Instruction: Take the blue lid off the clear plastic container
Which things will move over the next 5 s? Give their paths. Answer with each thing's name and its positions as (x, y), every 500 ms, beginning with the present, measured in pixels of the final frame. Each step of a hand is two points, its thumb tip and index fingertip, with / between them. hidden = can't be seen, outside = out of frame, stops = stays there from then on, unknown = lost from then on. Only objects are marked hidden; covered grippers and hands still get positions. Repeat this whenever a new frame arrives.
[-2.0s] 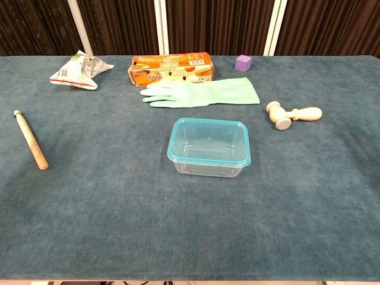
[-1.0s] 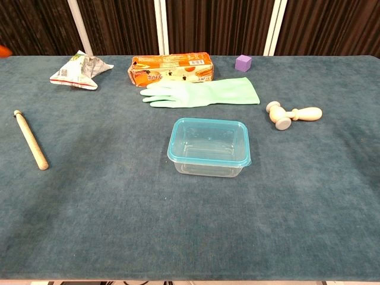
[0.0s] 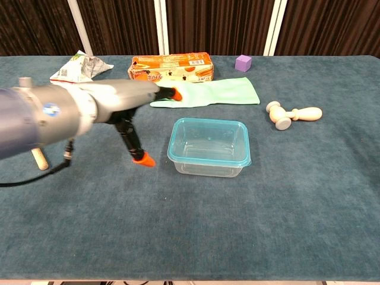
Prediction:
blue plastic lid: (209, 141) (209, 141) (210, 141) (214, 141) (214, 139) (214, 139) (215, 140) (216, 142) (219, 144) stops
clear plastic container: (209, 149) (209, 149) (210, 149) (214, 149) (213, 146) (214, 147) (215, 147) (216, 149) (218, 151) stops
left robot hand: (154, 165)/(180, 99) (188, 171)/(206, 110) (198, 173)/(210, 115) (205, 173)/(222, 114) (200, 169)/(227, 110) (200, 170)/(229, 111) (202, 171)/(229, 112) (203, 172)/(230, 114) (205, 175)/(232, 115) (206, 176)/(234, 117) (205, 177)/(233, 119)
right robot hand: outside outside outside outside outside (344, 159)/(337, 77) (282, 178)/(277, 100) (259, 178)/(259, 103) (248, 177)/(253, 102) stops

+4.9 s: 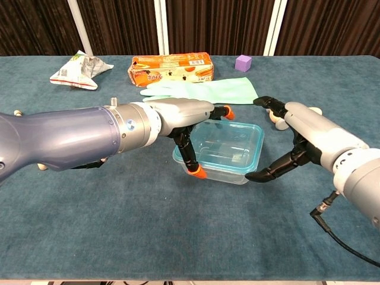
blue plastic lid: (220, 146) (219, 147) (219, 147) (217, 145) (217, 144) (216, 142) (217, 137) (224, 128) (224, 126) (219, 132) (224, 126)
clear plastic container: (218, 153) (218, 154) (218, 155) (216, 155) (216, 153) (217, 156) (226, 166) (226, 155) (220, 151) stops
left robot hand: (205, 177)/(233, 119) (204, 179)/(233, 121) (203, 180)/(232, 124) (201, 180)/(231, 124) (203, 176)/(231, 122) (204, 179)/(231, 124) (212, 187)/(241, 127) (215, 176)/(241, 119) (210, 172)/(236, 115) (205, 171)/(233, 113) (204, 166)/(231, 109)
right robot hand: (246, 176)/(254, 102) (244, 174)/(253, 100) (242, 173)/(252, 99) (237, 167)/(249, 94) (237, 167)/(248, 94) (232, 159)/(246, 86) (226, 143)/(248, 75) (236, 148)/(254, 83) (237, 144)/(248, 94) (239, 146)/(249, 97) (250, 133)/(245, 111)

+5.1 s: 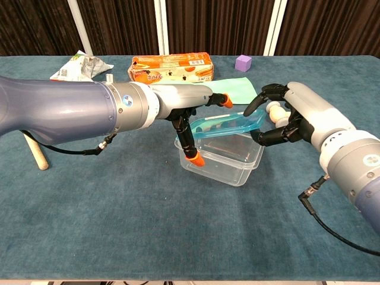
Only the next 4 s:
blue plastic lid: (225, 124) (226, 121) (229, 129) (234, 124) (251, 95) (293, 81) (349, 110) (356, 122) (355, 123)
clear plastic container: (220, 154) (220, 155) (219, 160) (221, 164) stops
left robot hand: (204, 165)/(231, 107) (205, 167)/(233, 109) (218, 147)/(245, 85) (225, 132)/(251, 67) (225, 116)/(251, 49) (205, 99)/(229, 30) (158, 86)/(182, 16) (110, 89)/(137, 13) (43, 66)/(68, 2)
right robot hand: (253, 130)/(245, 115) (255, 125)/(248, 113) (259, 119)/(251, 117) (263, 108)/(255, 110) (280, 80)/(271, 82) (301, 55)/(292, 56) outside outside outside

